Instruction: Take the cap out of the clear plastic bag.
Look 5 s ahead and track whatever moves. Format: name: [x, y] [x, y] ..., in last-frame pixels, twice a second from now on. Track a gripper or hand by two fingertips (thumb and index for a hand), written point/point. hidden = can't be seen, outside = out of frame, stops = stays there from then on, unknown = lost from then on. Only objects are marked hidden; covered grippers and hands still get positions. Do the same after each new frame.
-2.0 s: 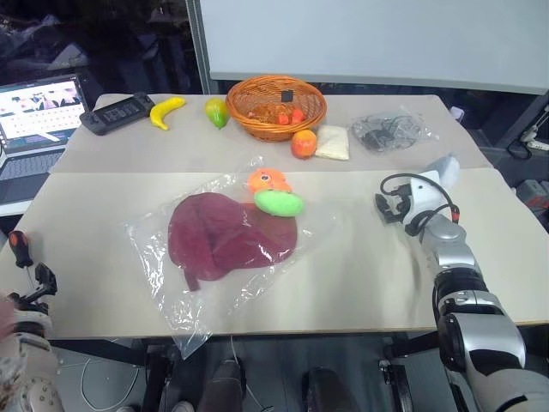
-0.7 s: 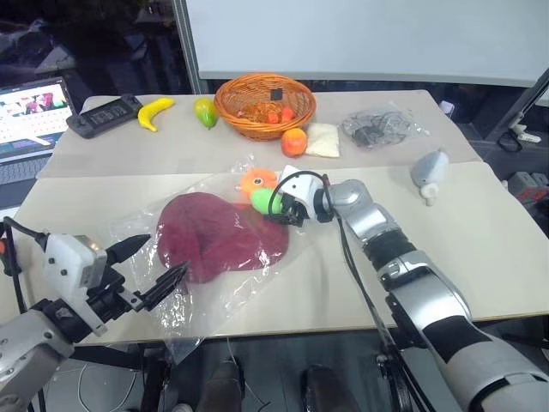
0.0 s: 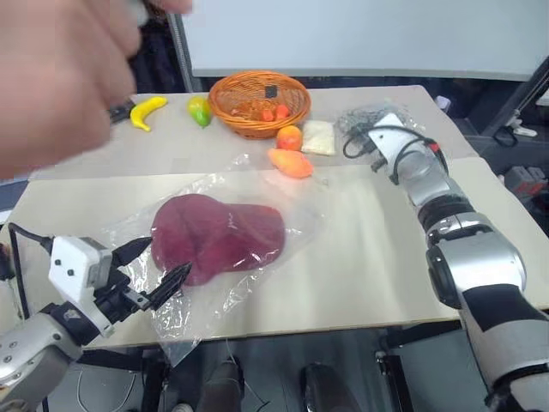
maroon baseball cap: [214, 238] [209, 239] [206, 239] [212, 237] [216, 236] [215, 236] [217, 235] [219, 231] [215, 228] [202, 215] [188, 203]
clear plastic bag: [211, 248] [207, 249] [203, 250] [209, 247] [214, 246] [213, 246] [215, 246] [218, 243] [216, 240] [206, 221] [182, 212]
green plush toy: hidden hidden [365, 184] [380, 183] [382, 185] hidden [383, 184] [388, 185] hidden hidden [389, 185]
orange plush fish: [291, 162] [281, 168] [275, 170] [282, 168] [286, 169] [286, 169] [288, 169] [293, 170] [293, 170] [290, 169] [295, 171]
left gripper: [153, 239]/[191, 264] [154, 241]/[194, 264] [159, 239]/[199, 261] [163, 238]/[202, 260] [160, 242]/[201, 263] [181, 243]/[219, 267] [222, 244]/[253, 274] [232, 246]/[256, 272] [225, 251]/[234, 262] [166, 234]/[173, 237] [140, 199]/[146, 204]
right gripper: [365, 144]/[362, 155] [377, 166]/[371, 181] [291, 142]/[284, 158] [282, 175]/[274, 189] [297, 167]/[292, 178] [324, 178]/[313, 199] [336, 198]/[323, 227] [335, 191]/[318, 218] [336, 185]/[317, 211] [331, 183]/[311, 209] [312, 187]/[293, 213]
human hand on the left: [136, 39]/[187, 9] [151, 56]/[189, 13] outside [35, 101]/[15, 37] [3, 82]/[27, 19] outside outside outside outside outside outside

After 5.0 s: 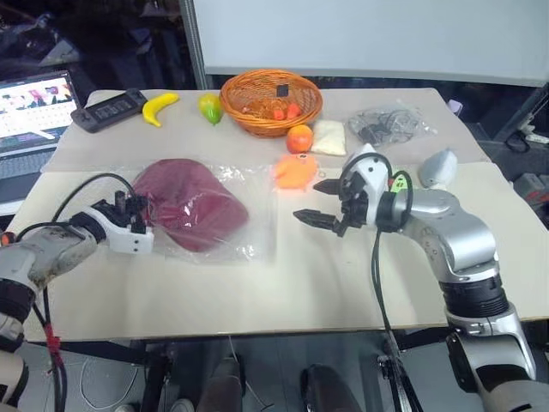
maroon baseball cap: [188, 203] [183, 206] [180, 205] [179, 198] [174, 185] [171, 185] [170, 184] [184, 194] [202, 208] [200, 216] [191, 206]
clear plastic bag: [182, 212] [175, 213] [175, 213] [176, 206] [174, 191] [171, 191] [169, 190] [175, 201] [183, 217] [181, 226] [176, 212]
orange plush fish: [295, 171] [289, 171] [288, 171] [289, 173] [286, 176] [284, 177] [284, 177] [292, 180] [302, 183] [302, 189] [301, 189]
left gripper: [140, 199]/[146, 204] [156, 205]/[179, 221] [179, 231]/[208, 265] [191, 228]/[208, 256] [181, 203]/[187, 206] [178, 202]/[184, 205] [186, 212]/[192, 215] [192, 229]/[197, 232] [199, 252]/[202, 255] [173, 257]/[180, 267] [145, 237]/[158, 258]

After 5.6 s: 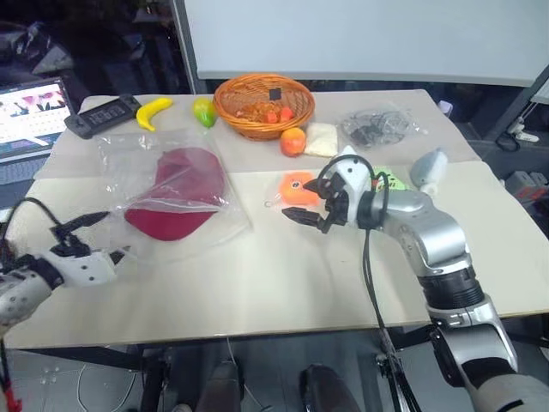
maroon baseball cap: [179, 194] [175, 194] [173, 194] [173, 194] [175, 187] [177, 179] [182, 176] [183, 176] [185, 177] [196, 180] [207, 182]
clear plastic bag: [170, 194] [166, 194] [163, 194] [164, 194] [168, 185] [173, 177] [179, 172] [180, 172] [181, 172] [185, 176] [194, 179]
left gripper: [111, 213]/[130, 247] [121, 195]/[148, 231] [140, 189]/[170, 224] [136, 202]/[152, 229] [135, 179]/[148, 198] [135, 156]/[143, 167] [140, 148]/[145, 154] [147, 156]/[152, 161] [156, 160]/[161, 165] [185, 169]/[191, 174] [206, 171]/[212, 176]
right gripper: [303, 186]/[281, 211] [294, 194]/[275, 220] [289, 200]/[272, 227] [289, 202]/[272, 228] [255, 200]/[237, 233] [220, 199]/[203, 238] [187, 187]/[171, 227] [210, 189]/[202, 215] [209, 193]/[202, 212] [200, 202]/[196, 214] [198, 203]/[195, 210]

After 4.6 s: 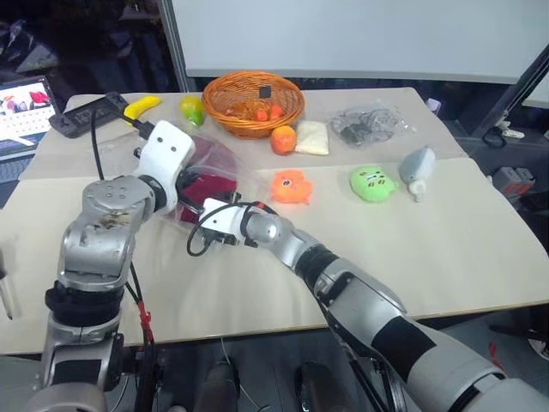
maroon baseball cap: [198, 180] [207, 182] [206, 182] [201, 185] [203, 187] [215, 195] [232, 203] [250, 209] [263, 204] [274, 200] [284, 196]
clear plastic bag: [186, 177] [195, 179] [195, 180] [187, 183] [186, 184] [208, 177] [230, 181] [252, 187] [264, 184] [273, 180] [281, 177]
orange plush fish: [291, 187] [292, 187] [292, 187] [292, 188] [293, 189] [295, 189] [295, 189] [294, 189] [302, 186] [313, 181] [323, 177]
left gripper: [191, 171]/[197, 176] [206, 170]/[212, 176] [205, 169]/[211, 174] [215, 162]/[221, 172] [210, 188]/[216, 197] [190, 219]/[195, 225] [206, 205]/[211, 210] [228, 181]/[233, 187] [235, 179]/[240, 184] [238, 184]/[242, 189] [240, 189]/[244, 194]
right gripper: [198, 204]/[195, 215] [199, 203]/[195, 209] [200, 201]/[196, 207] [203, 204]/[200, 210] [224, 199]/[221, 205] [255, 194]/[252, 199] [265, 197]/[263, 202] [271, 200]/[268, 205] [281, 204]/[279, 209] [289, 211]/[287, 216] [298, 218]/[296, 223]

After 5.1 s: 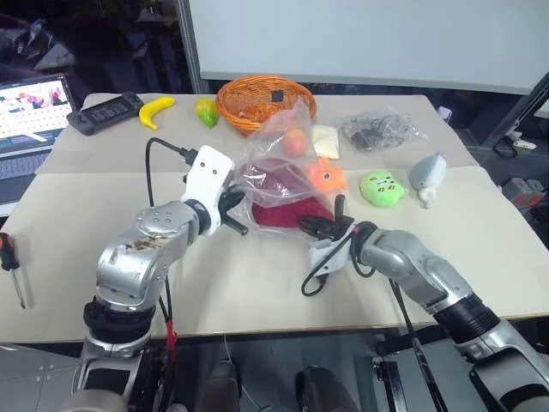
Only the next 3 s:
maroon baseball cap: [286, 196] [290, 221] [329, 90] [353, 72] [315, 171] [310, 186] [311, 186]
clear plastic bag: [283, 176] [277, 187] [267, 195] [237, 178] [214, 196] [204, 208] [202, 208]
green plush toy: [383, 188] [383, 188] [383, 187] [384, 185] [383, 184] [370, 187] [371, 186]
left gripper: [240, 190]/[244, 195] [234, 195]/[239, 199] [229, 205]/[234, 208] [166, 166]/[171, 170] [160, 213]/[165, 215] [134, 222]/[157, 245] [154, 245]/[184, 272]
right gripper: [299, 219]/[298, 224] [321, 212]/[316, 220] [448, 54]/[441, 63] [415, 53]/[411, 60] [321, 203]/[319, 208] [338, 207]/[331, 221] [341, 215]/[323, 243]

